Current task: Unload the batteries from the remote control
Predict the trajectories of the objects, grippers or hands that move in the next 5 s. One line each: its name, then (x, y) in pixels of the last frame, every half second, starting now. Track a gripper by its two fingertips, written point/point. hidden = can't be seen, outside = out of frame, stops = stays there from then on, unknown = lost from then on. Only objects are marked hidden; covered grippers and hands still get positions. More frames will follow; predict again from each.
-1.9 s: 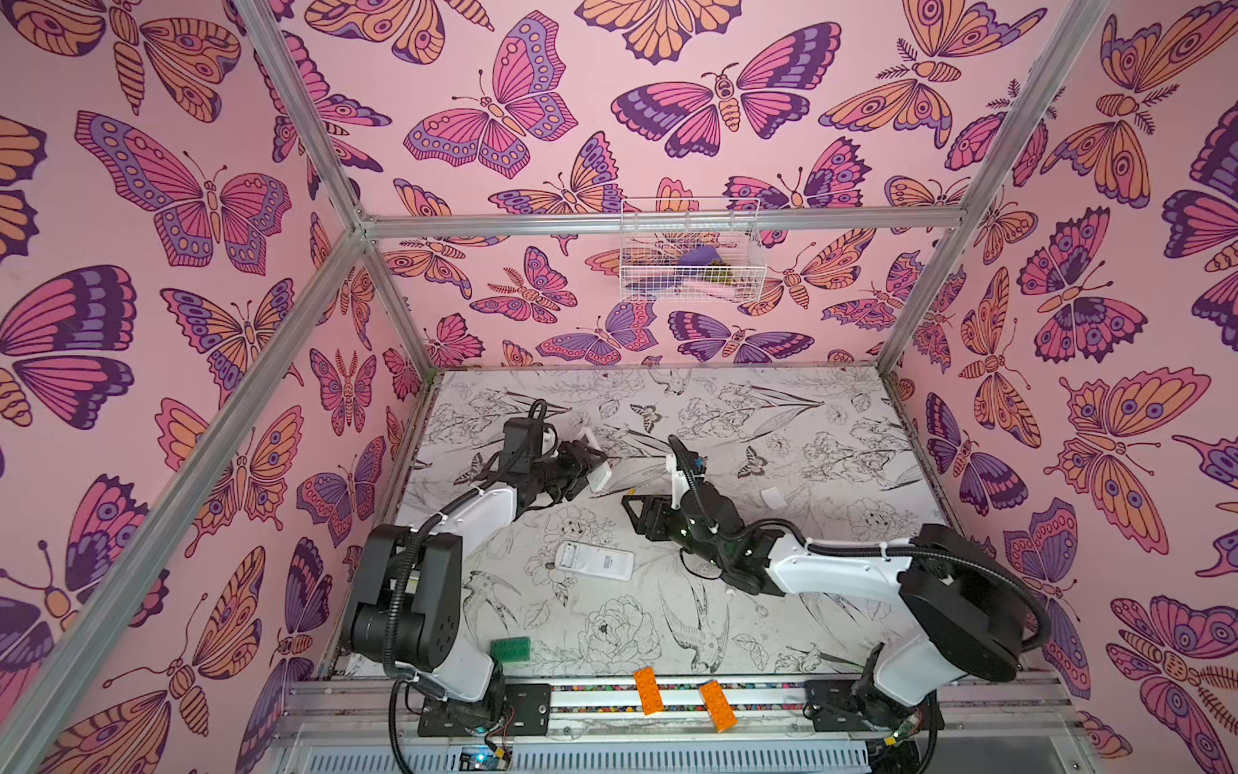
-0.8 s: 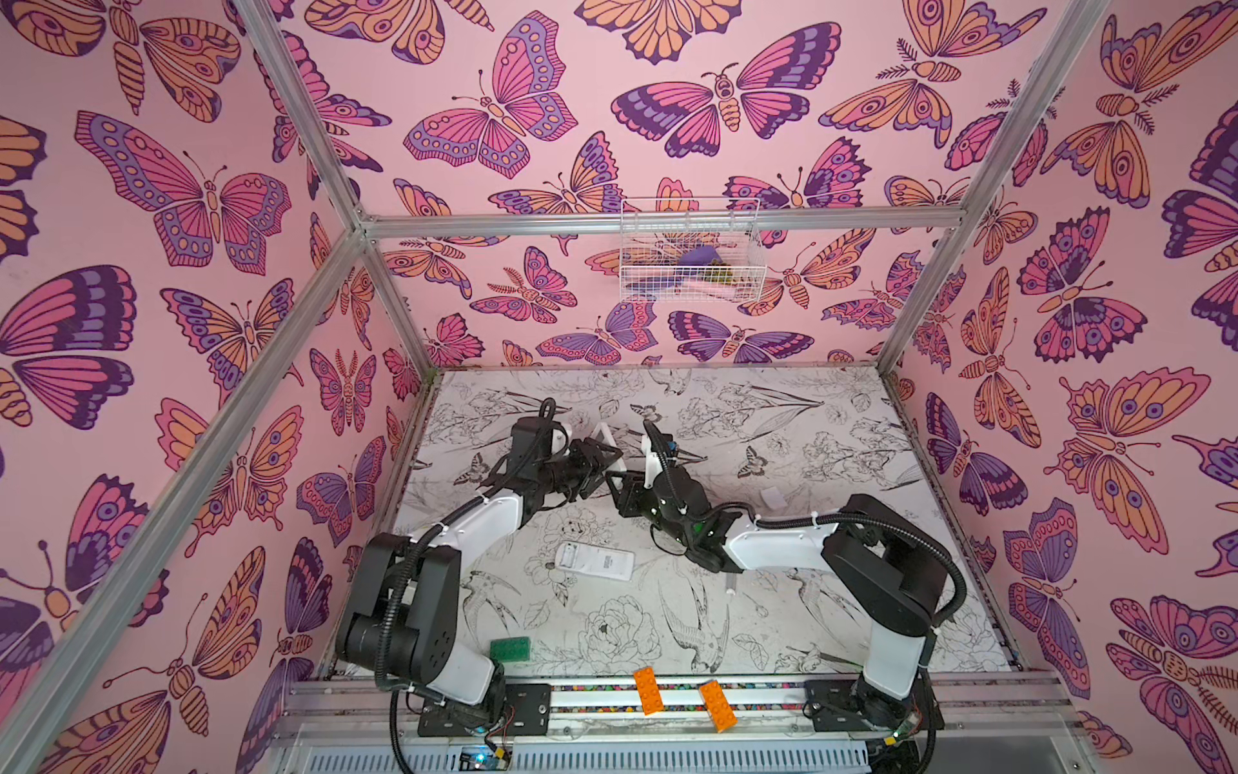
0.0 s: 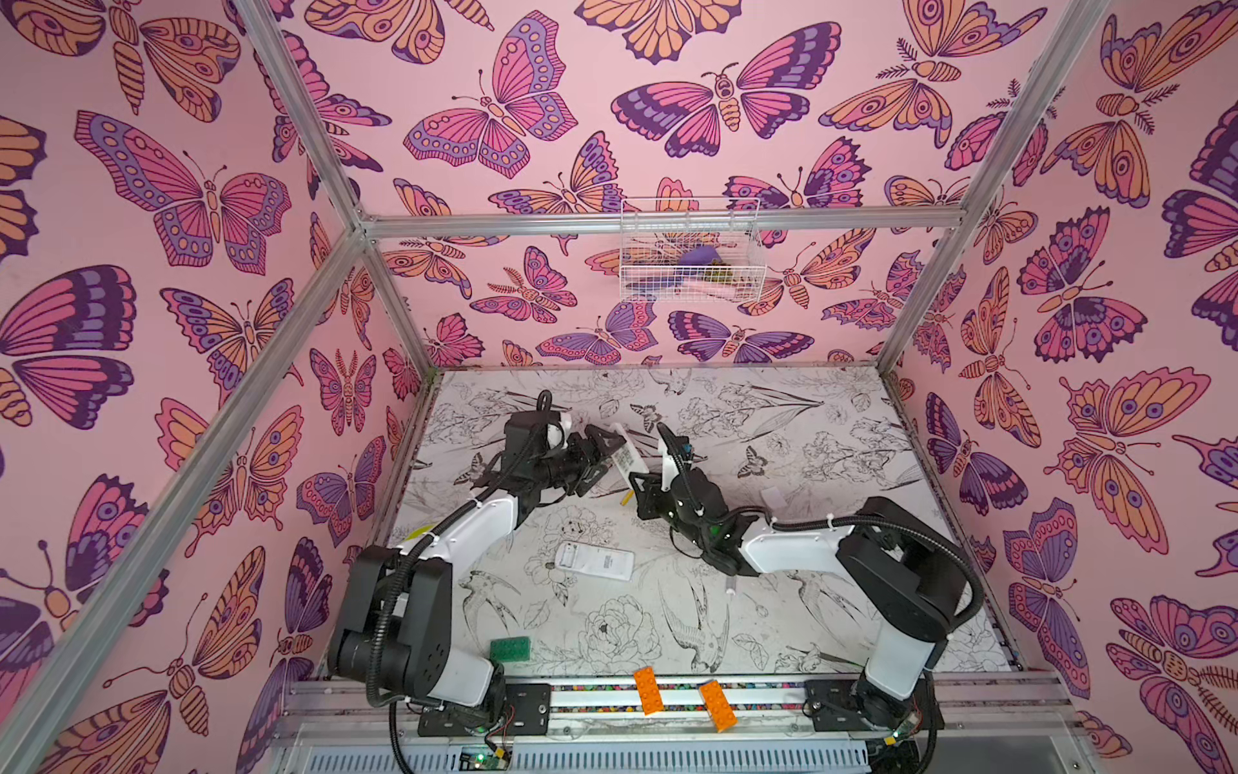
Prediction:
white remote control with green sticker: (627, 453) (632, 456) (638, 459) (637, 463) (628, 465) (614, 460) (589, 464) (553, 480) (547, 496) (567, 488) (604, 478)
small white battery cover: (636, 466) (644, 470) (651, 474) (650, 477) (642, 479) (629, 475) (602, 479) (558, 496) (552, 513) (571, 507) (571, 507)
black battery: hidden hidden hidden hidden hidden hidden hidden hidden hidden (575, 495) (618, 492)
black battery: hidden hidden hidden hidden hidden hidden hidden hidden hidden (571, 499) (613, 496)
robot's left gripper: (606, 468)/(624, 440) (599, 439)/(615, 416) (618, 444)/(636, 422) (617, 447)/(636, 427) (621, 444)/(627, 437) (607, 436)/(610, 431) (581, 438)/(585, 434) (546, 451)/(553, 450) (543, 466)/(550, 465) (552, 445)/(559, 444) (596, 446)/(601, 444)
robot's right gripper: (630, 475)/(637, 474) (683, 450)/(692, 446) (674, 465)/(679, 458) (650, 473)/(653, 467) (644, 480)/(648, 473) (648, 503)/(661, 482) (657, 508)/(683, 484) (676, 517)/(709, 496) (648, 531)/(679, 512) (608, 507)/(637, 494) (623, 507)/(661, 492)

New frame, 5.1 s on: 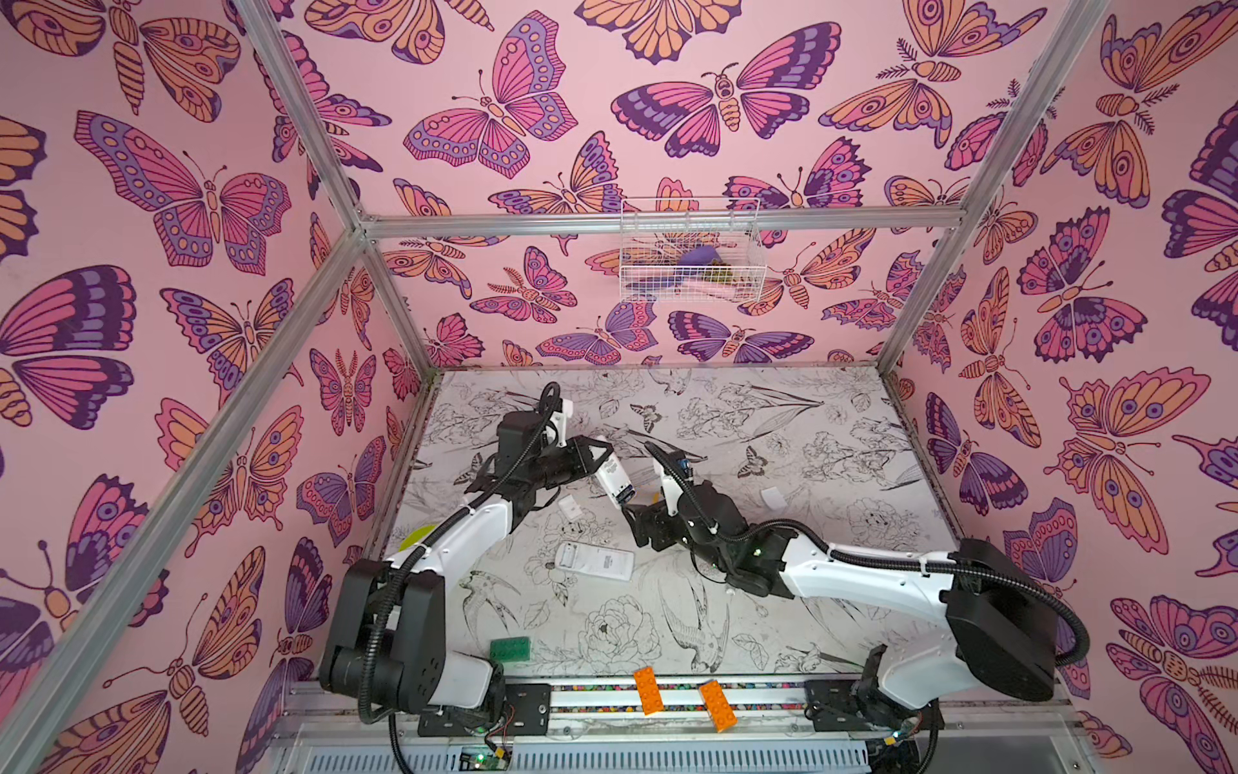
white remote control with green sticker: (611, 476) (628, 478) (631, 474) (637, 475) (665, 493) (668, 528) (673, 547) stops
black battery: (627, 491) hidden hidden hidden hidden hidden hidden hidden hidden (702, 546) (702, 546)
black battery: (621, 495) hidden hidden hidden hidden hidden hidden hidden hidden (704, 553) (704, 553)
robot's left gripper: (606, 450)/(611, 447) (625, 455)/(630, 453) (629, 456)/(634, 454) (625, 459)/(639, 454) (584, 433)/(612, 428) (564, 463)/(603, 472) (556, 466)/(595, 477) stops
robot's right gripper: (623, 507)/(661, 491) (617, 494)/(652, 481) (618, 492)/(643, 482) (623, 491)/(643, 482) (670, 520)/(687, 500) (678, 555)/(682, 530) (685, 566)/(684, 541) (686, 566)/(684, 536) (684, 557)/(685, 521) (696, 527)/(721, 501) (718, 542)/(753, 533)

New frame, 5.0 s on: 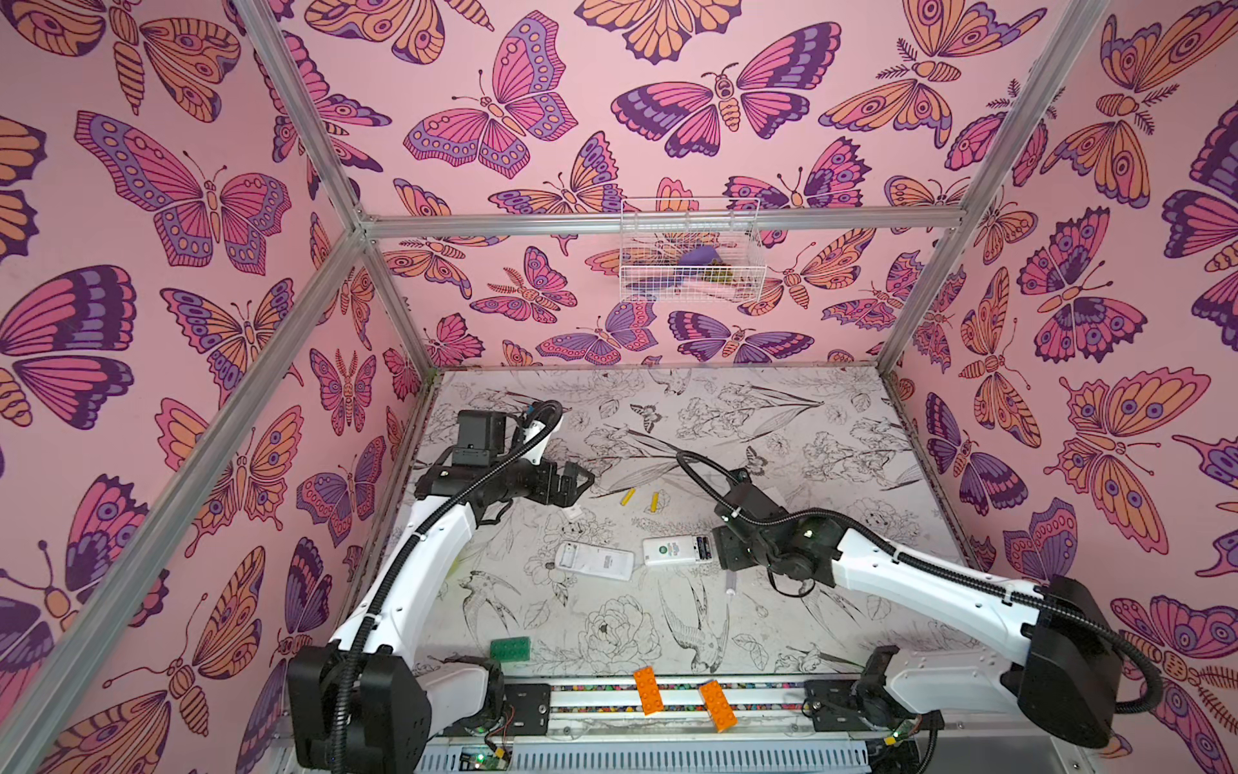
clear-handled screwdriver: (731, 580) (731, 580) (731, 580) (725, 577) (715, 571) (704, 565) (686, 549) (662, 526) (662, 522) (656, 519) (639, 489)
robot's left gripper: (554, 467)/(592, 478) (554, 467)/(593, 479) (555, 468)/(593, 479) (555, 468)/(593, 479) (562, 469)/(598, 482) (592, 478)/(616, 495) (610, 496)/(629, 503) (627, 508)/(640, 511) (641, 515)/(642, 515) (631, 506)/(632, 507) (609, 482)/(610, 482)
robot's right gripper: (718, 542)/(753, 533) (728, 565)/(745, 563) (726, 576)/(739, 575) (730, 576)/(738, 575) (715, 549)/(722, 545) (699, 554)/(704, 547) (688, 546)/(691, 538) (680, 536)/(682, 528) (679, 531)/(682, 524) (679, 535)/(692, 511) (701, 508)/(751, 485)

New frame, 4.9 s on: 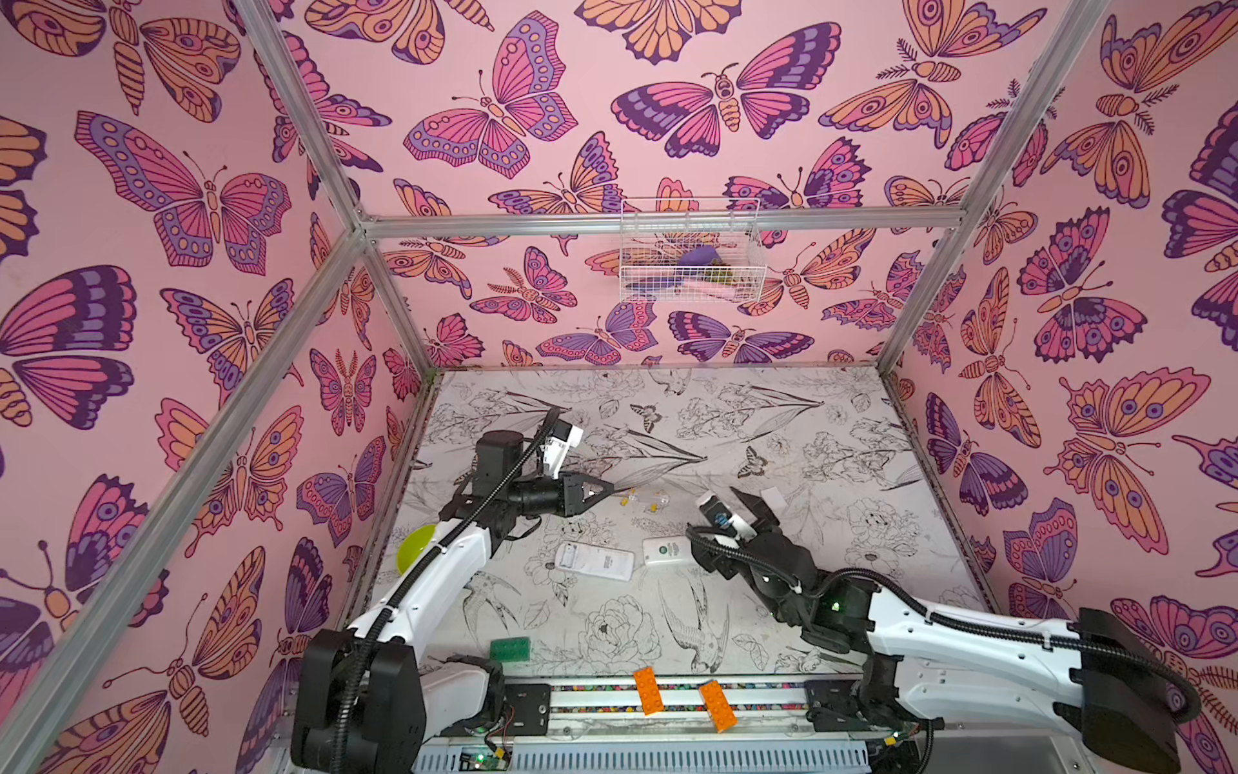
clear-handled screwdriver: (638, 491) (639, 483) (640, 475) (646, 474) (648, 474) (649, 475) (649, 477) (664, 485) (720, 495) (735, 520) (732, 529)
robot's left gripper: (611, 488)/(612, 488) (604, 476)/(605, 476) (608, 468)/(608, 467) (619, 467)/(619, 467) (621, 466)/(621, 466) (623, 469)/(623, 469) (622, 473)/(622, 473) (614, 464)/(622, 466) (615, 470)/(634, 492) (640, 500)/(649, 542) (655, 530)/(658, 573)
robot's right gripper: (690, 524)/(730, 490) (715, 487)/(758, 489) (675, 479)/(691, 490) (639, 470)/(641, 476) (632, 472)/(633, 477) (646, 468)/(646, 471) (640, 476)/(640, 477) (665, 487)/(666, 488) (730, 495)/(734, 493) (738, 520)/(743, 514) (738, 529)/(741, 522)

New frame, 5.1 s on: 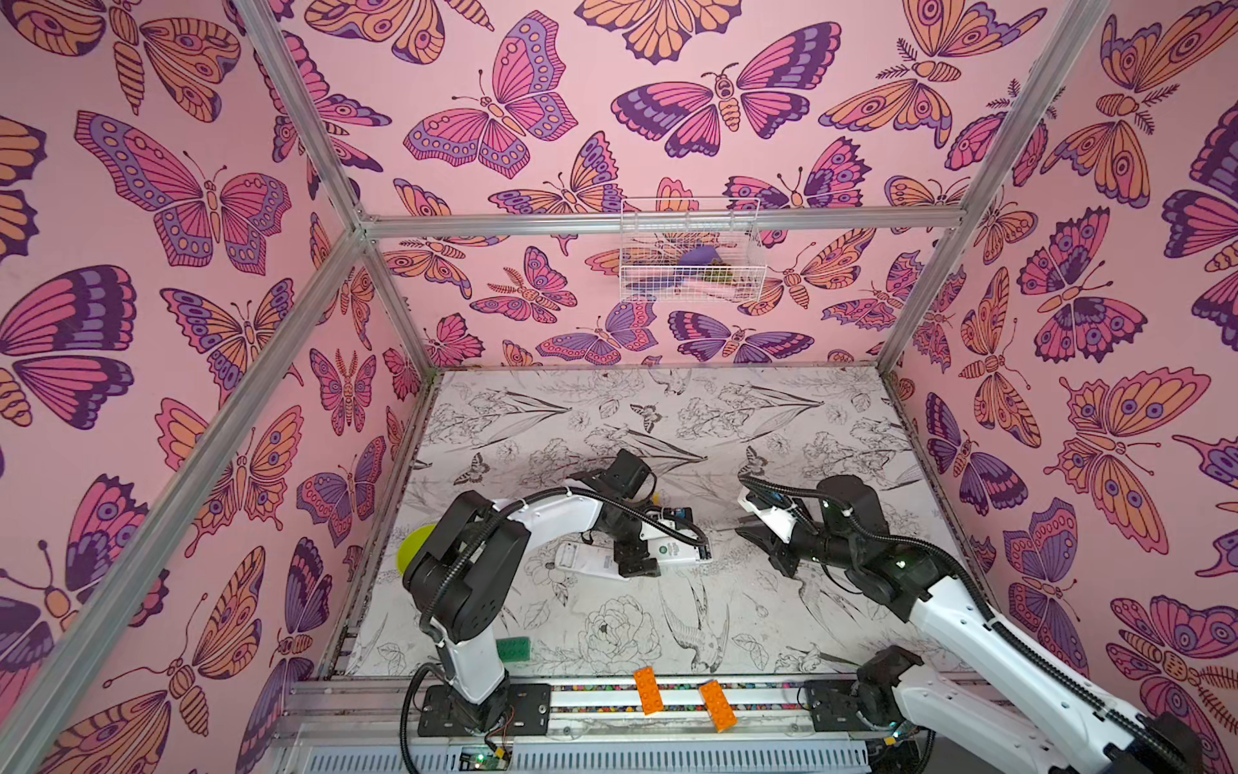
white remote control with green sticker: (677, 550) (675, 551) (669, 556) (668, 560) (662, 568) (662, 569) (662, 569) (662, 569) (662, 569) (660, 565) (657, 556)
clear-handled screwdriver: (731, 530) (727, 542) (717, 556) (711, 559) (703, 556) (694, 550) (693, 550) (693, 551) (693, 551) (696, 539) (705, 516)
black battery: (702, 546) (701, 547) (696, 554) (693, 559) (687, 566) (687, 567) (687, 567) (687, 567) (687, 567) (685, 564) (682, 556)
black battery: (704, 553) (703, 555) (698, 561) (695, 566) (689, 574) (689, 575) (689, 575) (689, 575) (689, 575) (687, 572) (684, 564)
robot's left gripper: (656, 532)/(658, 575) (659, 540)/(658, 567) (651, 545)/(649, 572) (648, 550)/(646, 577) stops
robot's right gripper: (737, 530)/(740, 523) (734, 539)/(737, 531) (721, 559)/(723, 551) (716, 564)/(717, 555) (711, 557)/(713, 549) (698, 547)/(699, 540) (698, 549)/(699, 541) (699, 550)/(699, 543) (698, 550)/(698, 543) (695, 548)/(695, 540) (707, 531)/(708, 524)

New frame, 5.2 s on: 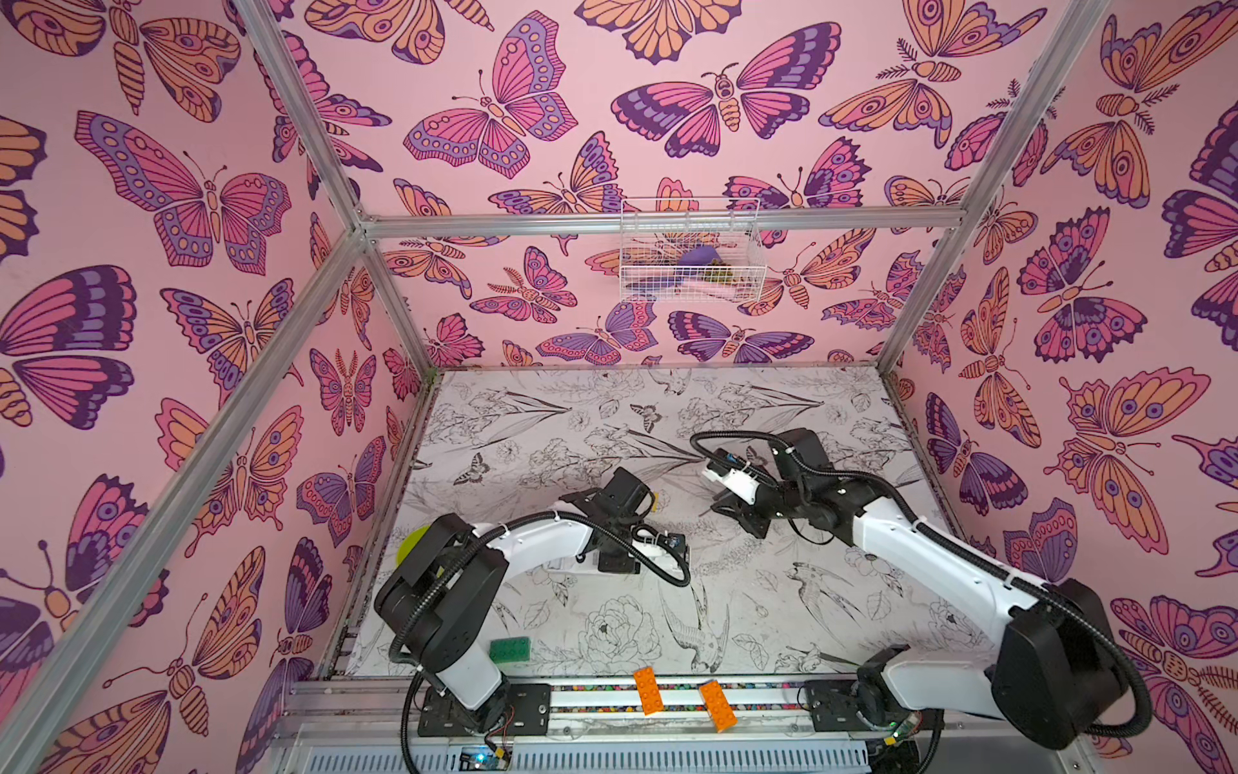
white remote control with green sticker: (656, 553) (662, 494) (665, 469) (669, 459) (667, 448) (666, 427) (693, 476) (696, 521) (696, 531) stops
clear-handled screwdriver: (708, 509) (719, 496) (712, 502) (704, 507) (704, 507) (710, 507) (739, 515) (765, 545) (765, 553) (758, 554) (754, 555)
black battery: (681, 553) (687, 489) (689, 464) (693, 455) (689, 455) (677, 497) hidden hidden hidden hidden hidden
black battery: (683, 561) (687, 497) (689, 471) (693, 462) (690, 452) (688, 426) (712, 468) hidden hidden hidden hidden
robot's left gripper: (637, 539)/(635, 566) (642, 476)/(642, 502) (652, 450)/(650, 472) (654, 445)/(650, 464) (651, 439)/(648, 458) (639, 410)/(642, 433) (662, 470)/(672, 497) (673, 531)/(687, 555) (676, 537)/(693, 558) (674, 544)/(696, 568) (665, 516)/(696, 546)
robot's right gripper: (712, 508)/(715, 501) (725, 496)/(731, 494) (716, 509)/(723, 509) (710, 505)/(716, 505) (709, 503)/(715, 504) (713, 508)/(719, 508) (748, 511)/(754, 512) (774, 545)/(781, 546) (771, 557)/(777, 558) (768, 562)/(774, 563) (752, 546)/(758, 547)

